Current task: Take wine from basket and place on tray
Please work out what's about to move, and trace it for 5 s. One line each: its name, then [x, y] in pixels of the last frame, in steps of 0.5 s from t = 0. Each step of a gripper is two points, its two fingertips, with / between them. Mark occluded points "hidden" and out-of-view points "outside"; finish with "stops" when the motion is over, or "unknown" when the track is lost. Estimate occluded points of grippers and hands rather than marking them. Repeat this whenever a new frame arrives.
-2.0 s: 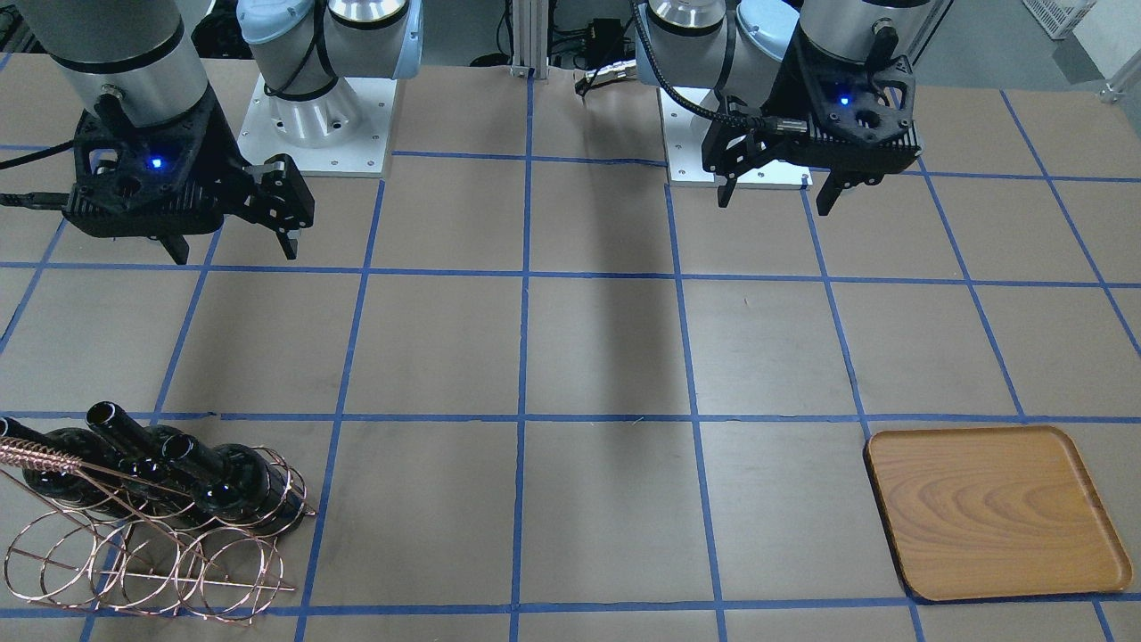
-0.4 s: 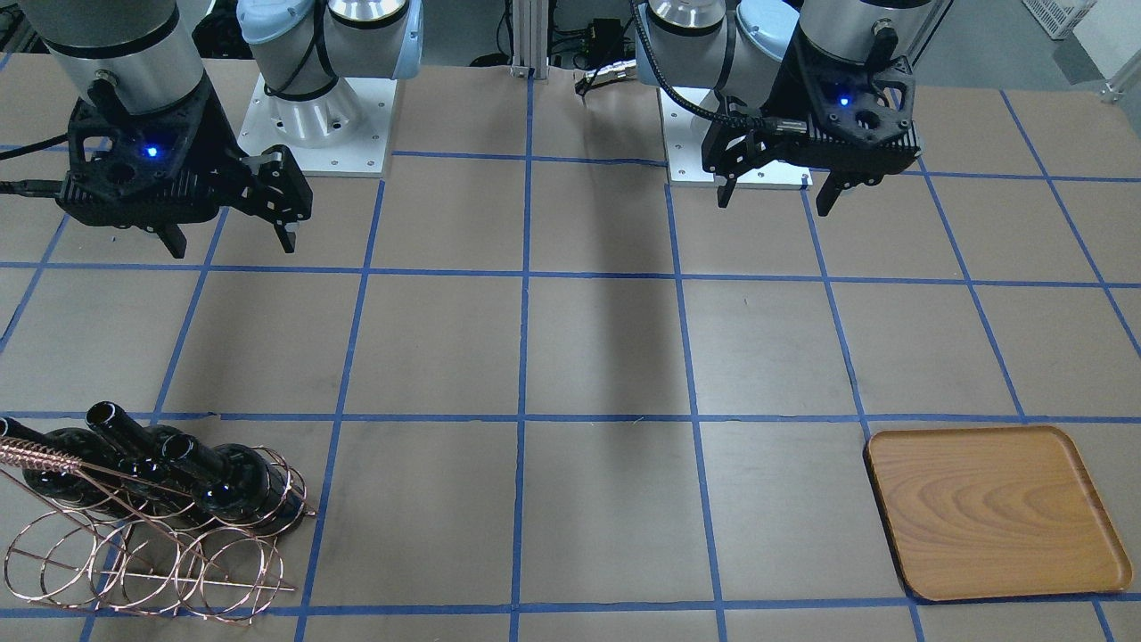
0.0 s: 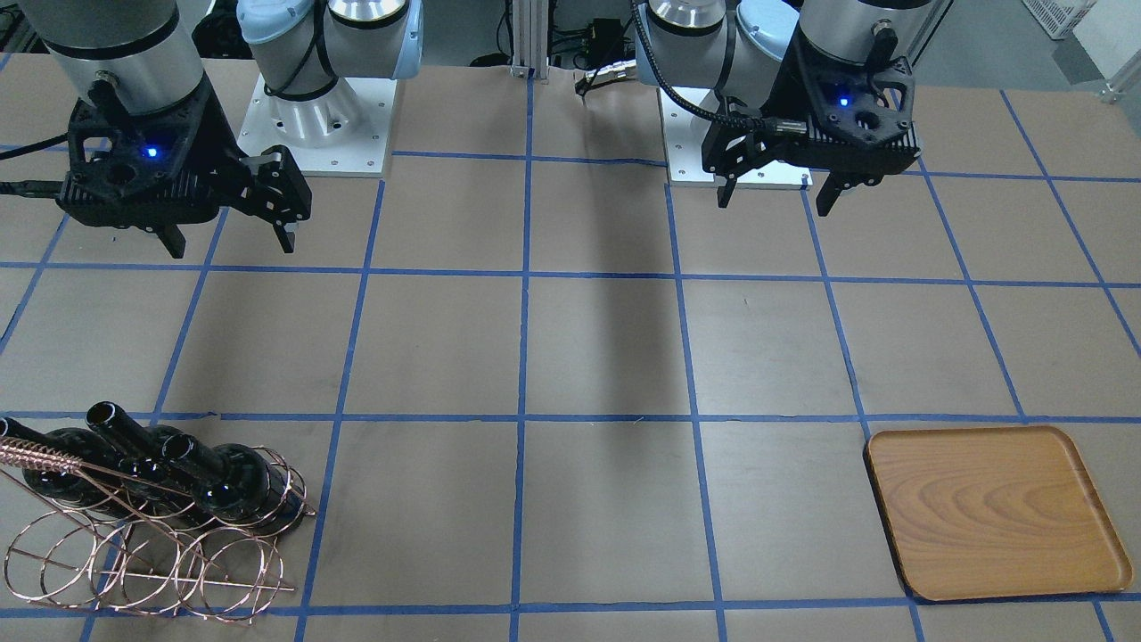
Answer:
robot's right gripper: [288, 248]/[187, 251] [286, 248]/[185, 251] [253, 260]/[149, 264] [179, 302]/[69, 311] [151, 377]/[48, 390] [157, 422]/[62, 436] [165, 427]/[73, 439] [171, 416]/[85, 427] [170, 412]/[92, 422] [130, 423]/[126, 423] [135, 427]/[105, 430]

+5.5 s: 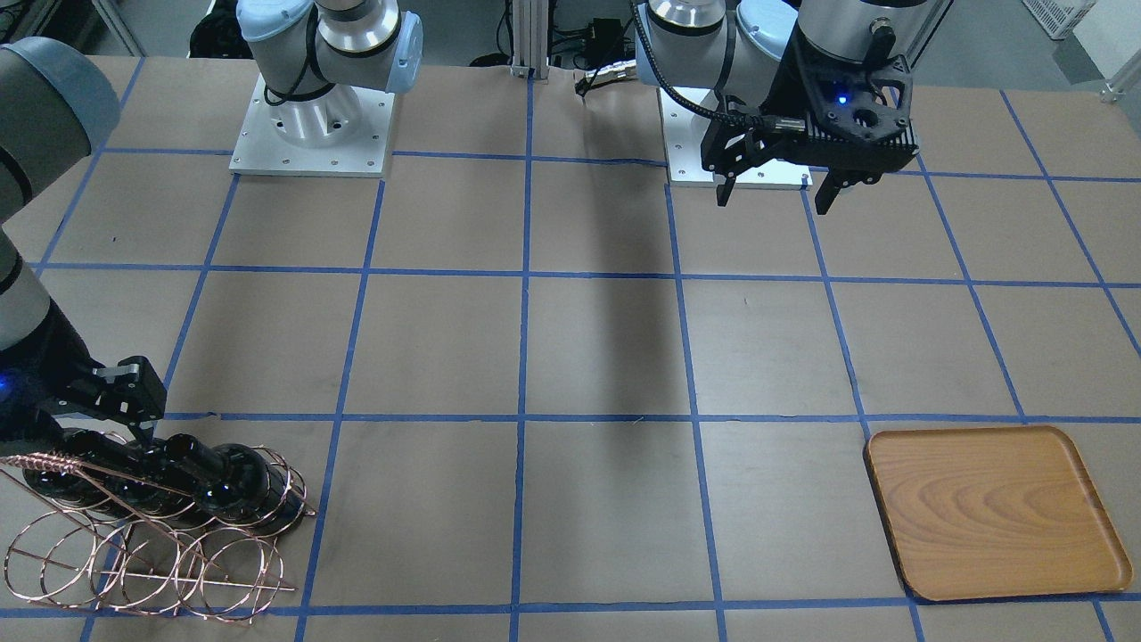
dark wine bottle: [159, 460] [159, 460] [159, 460] [159, 460] [159, 460] [149, 457] [137, 454] [145, 439] [204, 396] [262, 353] [344, 320]
robot's right gripper: [143, 436]/[52, 447] [138, 445]/[59, 454] [131, 449]/[60, 456] [122, 451]/[52, 457] [126, 454]/[65, 459] [121, 456]/[81, 459] [119, 452]/[83, 455] [110, 418]/[72, 421] [96, 309]/[55, 312] [163, 247]/[121, 249] [341, 249]/[305, 249]

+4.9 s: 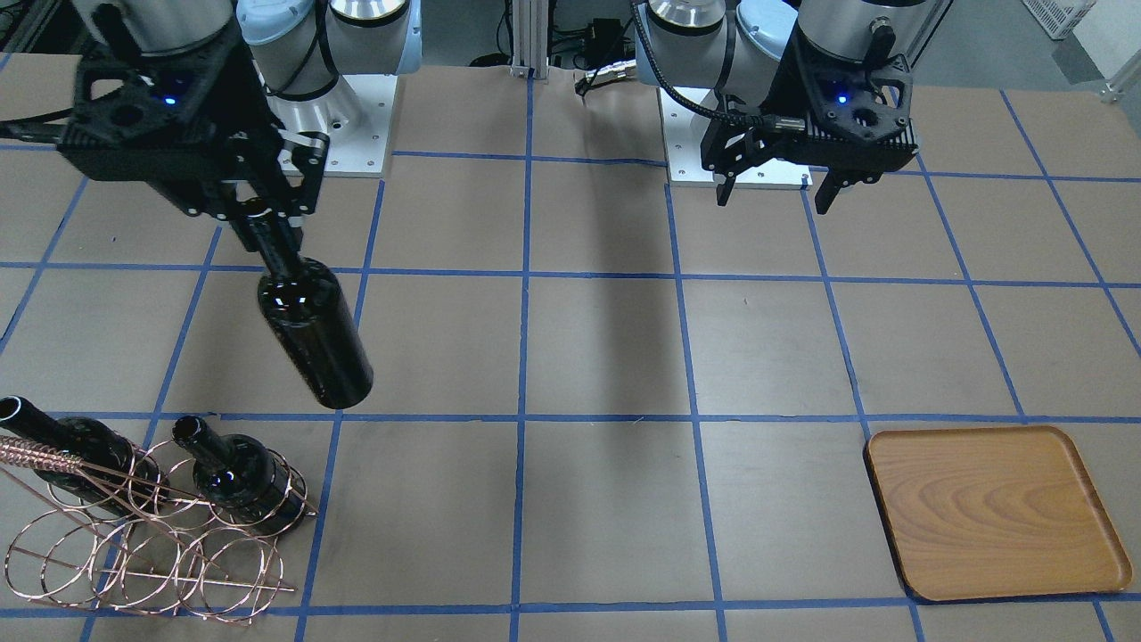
dark wine bottle: [308, 319] [477, 321] [563, 317] [615, 312] [633, 309] stops
robot's left gripper: [815, 207]/[725, 200] [819, 202]/[729, 195] [855, 200]/[764, 191] [867, 197]/[775, 187] [891, 194]/[798, 186] [888, 196]/[797, 186] [888, 194]/[797, 185] [872, 196]/[784, 190] [795, 210]/[712, 214] [723, 222]/[646, 225] [705, 251]/[629, 253]
robot's right gripper: [298, 246]/[261, 246] [487, 262]/[455, 261] [579, 261]/[550, 260] [637, 260]/[610, 260] [648, 259]/[622, 257] [649, 261]/[620, 259] [660, 247]/[595, 243] [553, 266]/[469, 254] [386, 295]/[292, 284] [342, 278]/[244, 277] [346, 262]/[248, 267]

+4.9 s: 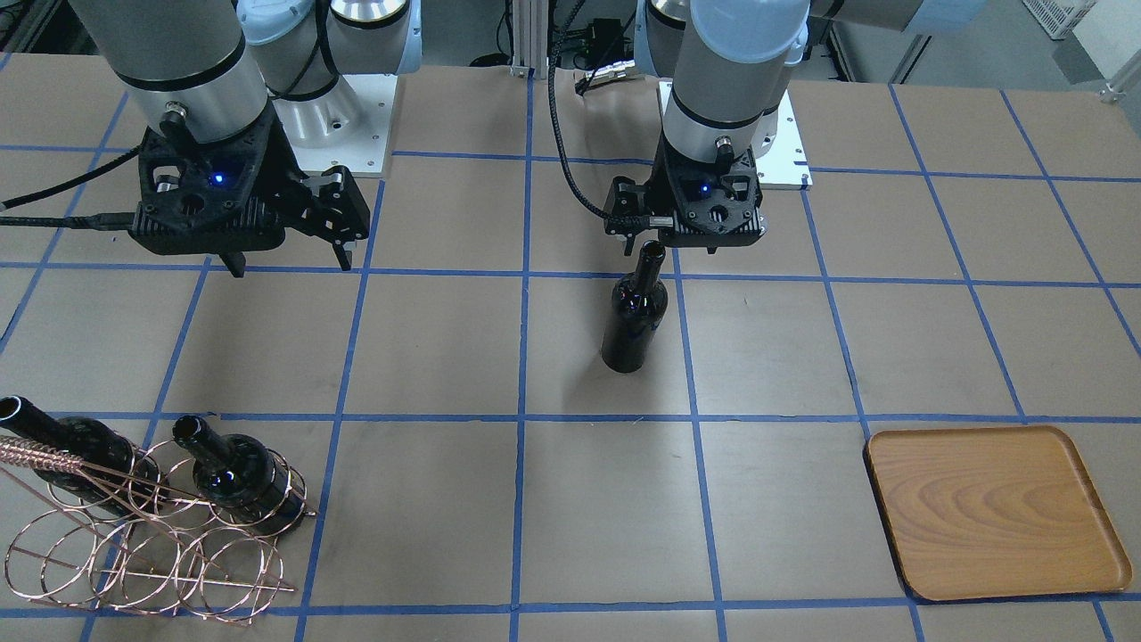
dark wine bottle: [635, 312] [635, 312] [635, 312] [635, 312] [635, 312] [635, 312] [644, 312] [658, 312] [672, 312] [759, 326] [892, 350]
robot's left gripper: [707, 245]/[630, 247] [699, 261]/[625, 262] [693, 265]/[626, 267] [689, 270]/[623, 272] [682, 275]/[626, 276] [678, 273]/[629, 274] [671, 269]/[623, 270] [660, 265]/[634, 265] [677, 256]/[650, 256] [787, 257]/[757, 256] [954, 288]/[924, 286]
robot's right gripper: [345, 265]/[247, 270] [346, 252]/[249, 257] [337, 246]/[239, 249] [321, 247]/[222, 246] [317, 237]/[214, 233] [332, 229]/[231, 227] [343, 229]/[245, 230] [340, 225]/[243, 225] [343, 215]/[245, 216] stops

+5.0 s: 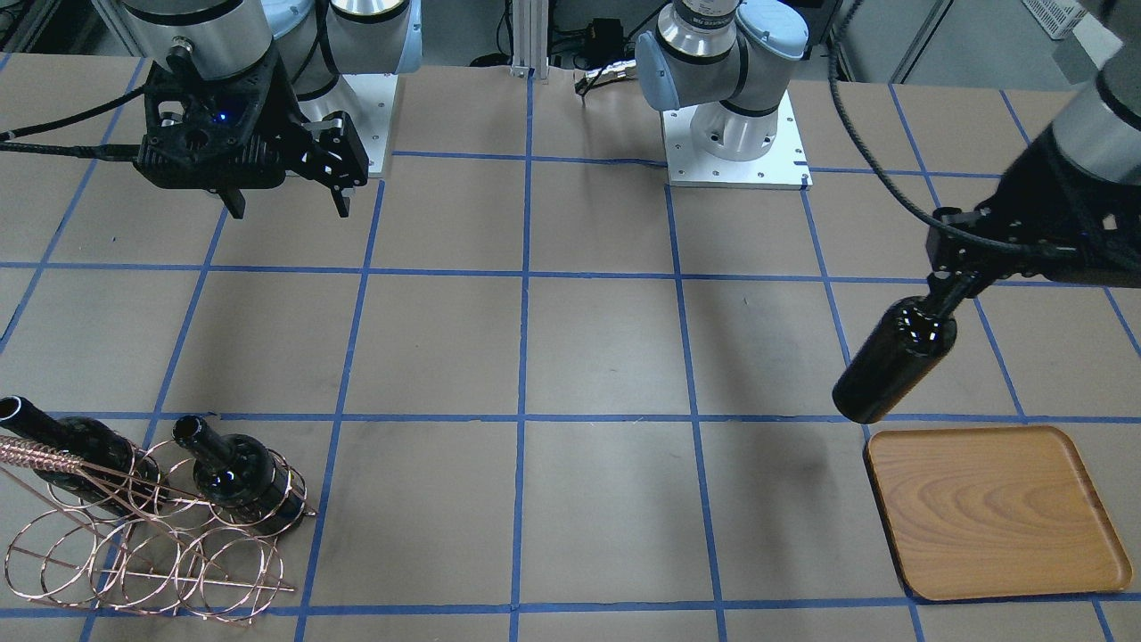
dark wine bottle: [902, 351] [1009, 433] [1025, 460] [1029, 480] [1030, 488] stops
robot's left gripper: [966, 291]/[936, 289] [1091, 376]/[1060, 374] [1110, 433]/[1081, 430] [1109, 443]/[1082, 441] [1102, 443]/[1075, 441] [1105, 444]/[1067, 441] [1126, 420]/[1058, 413] [1026, 364]/[940, 358] [830, 284]/[739, 284] [790, 234]/[698, 231] [801, 220]/[708, 218]

